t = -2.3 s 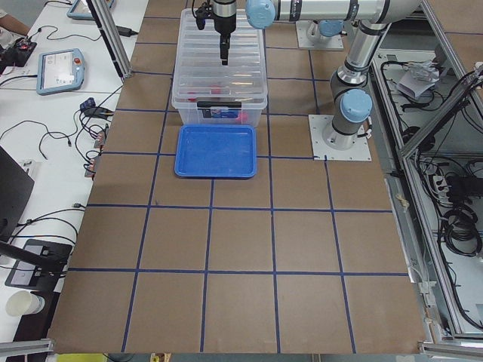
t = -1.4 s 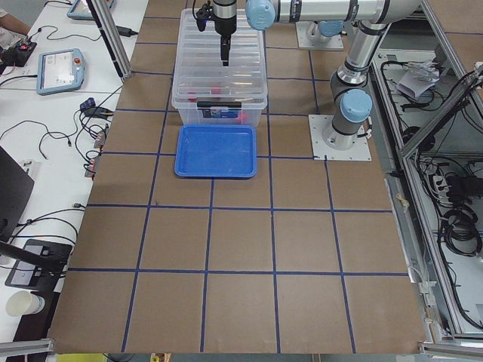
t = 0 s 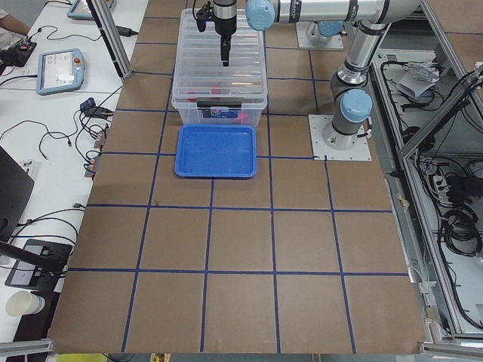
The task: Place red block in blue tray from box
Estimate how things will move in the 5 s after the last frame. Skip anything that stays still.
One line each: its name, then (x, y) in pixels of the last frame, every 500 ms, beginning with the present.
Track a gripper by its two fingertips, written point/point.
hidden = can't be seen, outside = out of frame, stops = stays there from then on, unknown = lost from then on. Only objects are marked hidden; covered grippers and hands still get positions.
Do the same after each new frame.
clear plastic box lid: (220, 56) (220, 56) (220, 56) (220, 56) (220, 56) (220, 55) (220, 52) (221, 42) (221, 33) (222, 28) (222, 23)
robot's left gripper: (226, 67)/(228, 52) (226, 67)/(228, 52) (226, 67)/(228, 52) (226, 67)/(227, 52) (225, 67)/(227, 51) (224, 65)/(226, 50) (225, 65)/(226, 50) (225, 65)/(227, 50) (225, 68)/(227, 53) (225, 72)/(227, 57) (217, 85)/(219, 70)
robot's right gripper: (223, 10)/(225, 0) (221, 13)/(223, 3) (220, 12)/(222, 3) (221, 13)/(222, 4) (221, 14)/(222, 5) (221, 15)/(222, 5) (221, 13)/(222, 3) (220, 7)/outside (220, 1)/outside outside outside

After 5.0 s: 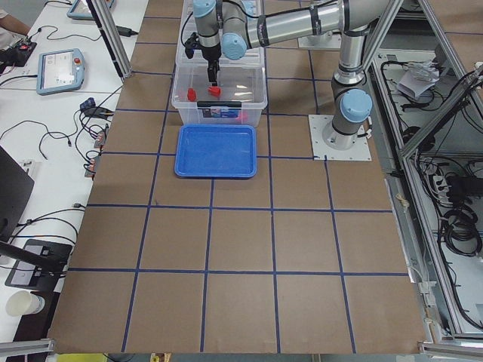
red block: hidden hidden hidden hidden hidden hidden hidden hidden hidden (215, 87) (215, 110)
robot's left gripper: (216, 86)/(218, 71) (212, 94)/(214, 80) (213, 98)/(215, 84) (215, 106)/(216, 92) (215, 110)/(217, 96) (220, 115)/(221, 101) (219, 114)/(219, 107) (216, 107)/(216, 101) (214, 91)/(214, 85) (211, 95)/(211, 89) (211, 131)/(211, 124)

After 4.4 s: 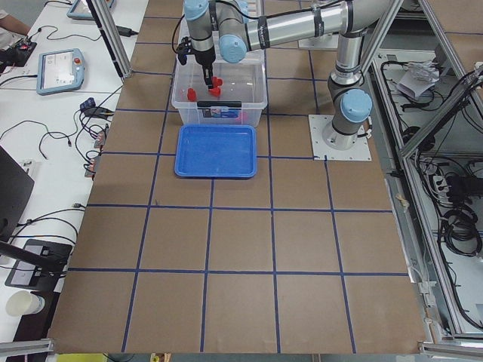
clear plastic box lid: (222, 23) (222, 23) (222, 23) (222, 23) (222, 25) (222, 26) (221, 32) (221, 39) (220, 46) (220, 51) (220, 55)
red block: (215, 81) (214, 102) (217, 131) (219, 146) (219, 148) stops
robot's left gripper: (211, 89)/(211, 84) (211, 121)/(211, 114) (214, 148)/(214, 141) (215, 153)/(216, 142) (212, 132)/(214, 114) (216, 82)/(218, 66) (225, 62)/(228, 48) stops
robot's right gripper: outside outside outside outside outside outside outside (219, 1)/outside (218, 8)/outside (218, 11)/(222, 0) (218, 12)/(222, 1)

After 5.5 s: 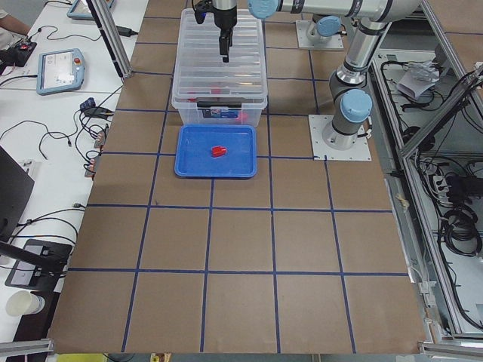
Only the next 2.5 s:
robot's right gripper: (218, 12)/(222, 1) (219, 12)/(222, 1) (218, 4)/outside outside outside outside

